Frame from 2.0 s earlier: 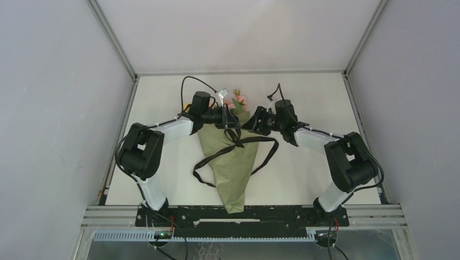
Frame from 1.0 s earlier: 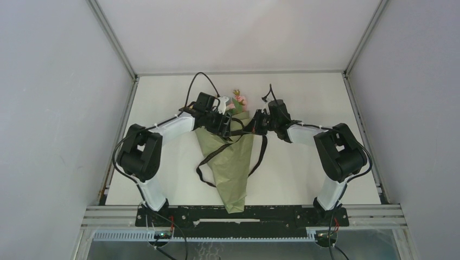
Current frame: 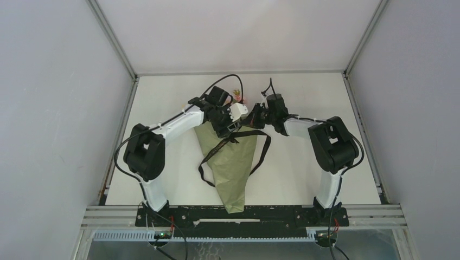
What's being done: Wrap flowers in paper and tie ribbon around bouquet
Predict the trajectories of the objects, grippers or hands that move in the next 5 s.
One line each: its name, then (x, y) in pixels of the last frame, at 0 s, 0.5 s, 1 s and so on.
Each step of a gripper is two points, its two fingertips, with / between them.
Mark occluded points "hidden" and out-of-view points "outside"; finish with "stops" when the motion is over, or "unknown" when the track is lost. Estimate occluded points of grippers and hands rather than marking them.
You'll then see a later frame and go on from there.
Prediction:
robot's left gripper: (223, 125)/(228, 136) (218, 130)/(220, 135) (222, 134)/(222, 134) (224, 137)/(224, 137) (204, 109)/(204, 109) (209, 119)/(216, 131) (232, 140)/(232, 153) (231, 141)/(231, 141) (234, 135)/(234, 135) (233, 132)/(233, 132) (236, 132)/(236, 132)
robot's right gripper: (241, 123)/(241, 123) (241, 124)/(241, 124) (241, 123)/(241, 123) (240, 126)/(240, 126) (239, 137)/(239, 137) (238, 141)/(238, 141) (240, 144)/(240, 144) (241, 144)/(241, 144) (240, 147)/(241, 147) (245, 151)/(248, 152) (254, 133)/(255, 134)

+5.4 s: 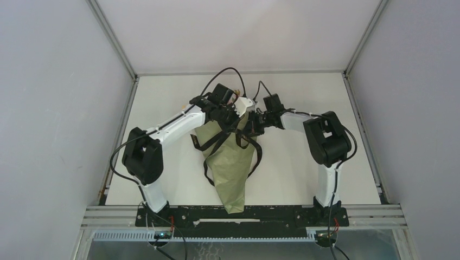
robot's left gripper: (236, 131)/(236, 131) (238, 130)/(238, 130) (238, 134)/(238, 134) (238, 133)/(238, 133) (237, 135)/(237, 135) (230, 135)/(236, 144) (197, 138)/(202, 149) (201, 144)/(201, 144) (196, 142)/(196, 142) (197, 137)/(197, 137) (201, 138)/(201, 138)
robot's right gripper: (240, 136)/(240, 136) (240, 147)/(240, 147) (255, 135)/(258, 136) (256, 136)/(260, 137) (248, 147)/(253, 148) (251, 148)/(251, 148) (251, 148)/(251, 148) (250, 149)/(250, 149) (250, 151)/(250, 151) (245, 151)/(245, 151) (235, 143)/(235, 143)

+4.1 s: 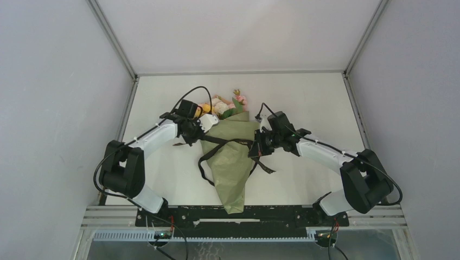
paper-wrapped flower bouquet: (226, 143) (226, 143) (226, 143) (226, 143) (225, 142) (224, 138) (222, 134) stops
black ribbon: (227, 150) (227, 150) (226, 150) (226, 147) (225, 140) (228, 146) (230, 153) (229, 155) (223, 152) (218, 150) (218, 149)
robot's left gripper: (196, 141)/(196, 141) (197, 137)/(197, 137) (201, 139)/(201, 139) (201, 139)/(201, 139) (194, 136)/(194, 136) (117, 164)/(117, 164) (113, 165)/(113, 165) (143, 127)/(143, 127) (207, 131)/(210, 149) (239, 125)/(241, 142) (245, 131)/(245, 131)
robot's right gripper: (249, 155)/(249, 155) (242, 150)/(242, 150) (235, 142)/(235, 142) (232, 138)/(232, 138) (247, 124)/(247, 124) (326, 156)/(326, 156) (331, 155)/(331, 155) (287, 118)/(287, 118) (243, 113)/(243, 113) (234, 114)/(234, 114) (236, 120)/(240, 115)

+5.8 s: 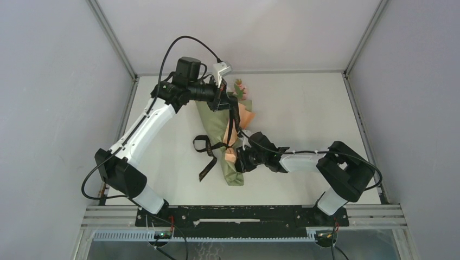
black ribbon: (220, 141) (220, 142) (218, 144) (219, 144) (220, 146) (220, 146) (219, 147) (215, 144) (223, 147) (225, 154) (226, 156)
robot's left gripper: (235, 107)/(235, 107) (234, 110)/(234, 110) (233, 117)/(233, 117) (230, 115)/(233, 118) (204, 144)/(213, 152) (209, 152)/(214, 155) (207, 156)/(207, 156) (174, 139)/(174, 139) (115, 157)/(115, 157) (107, 170)/(107, 170) (107, 170)/(107, 170)
robot's right gripper: (234, 170)/(236, 168) (232, 170)/(239, 164) (240, 136)/(252, 128) (232, 125)/(232, 125) (239, 120)/(239, 120) (241, 120)/(241, 120) (244, 118)/(244, 118) (254, 116)/(254, 116) (297, 129)/(297, 129) (306, 150)/(306, 150) (309, 151)/(309, 151)

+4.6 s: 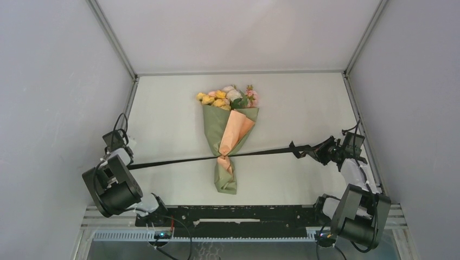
black ribbon: (226, 156) (226, 157) (224, 148) (224, 148) (224, 149) (226, 152) (230, 156) (232, 157) (233, 157) (234, 157) (240, 156)
robot's left gripper: (107, 171)/(107, 171) (109, 169)/(109, 169) (162, 107)/(162, 107) (168, 108)/(168, 108) (167, 109)/(167, 109) (163, 112)/(163, 112) (162, 161)/(171, 172) (200, 147)/(210, 156) (221, 144)/(224, 147) (223, 146)/(223, 146) (223, 151)/(223, 151)
robot's right gripper: (306, 150)/(306, 150) (309, 151)/(309, 151) (287, 151)/(297, 157) (238, 147)/(251, 135) (204, 160)/(209, 144) (203, 149)/(203, 149) (212, 137)/(212, 137) (216, 138)/(216, 138) (218, 136)/(218, 136) (238, 133)/(246, 132) (291, 157)/(302, 162)

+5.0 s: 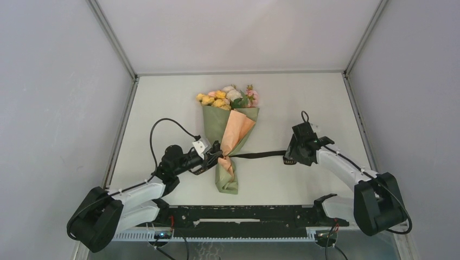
black ribbon: (239, 157) (244, 155) (244, 155) (239, 151) (216, 147) (205, 151) (208, 154) (208, 154) (206, 156) (203, 159) (203, 159)
robot's left gripper: (223, 151)/(223, 151) (223, 152)/(223, 152) (223, 152)/(223, 152) (222, 150)/(222, 150) (222, 151)/(222, 151) (221, 156)/(221, 156) (221, 155)/(221, 155) (221, 156)/(221, 156) (218, 152)/(222, 163) (190, 133)/(197, 139) (170, 146)/(183, 145)
robot's right gripper: (289, 157)/(301, 161) (297, 142)/(307, 147) (296, 142)/(296, 142) (276, 116)/(276, 116) (200, 95)/(200, 95) (167, 128)/(179, 118) (225, 145)/(231, 130) (216, 160)/(217, 148) (219, 149)/(219, 149) (220, 147)/(220, 147) (217, 149)/(217, 149)

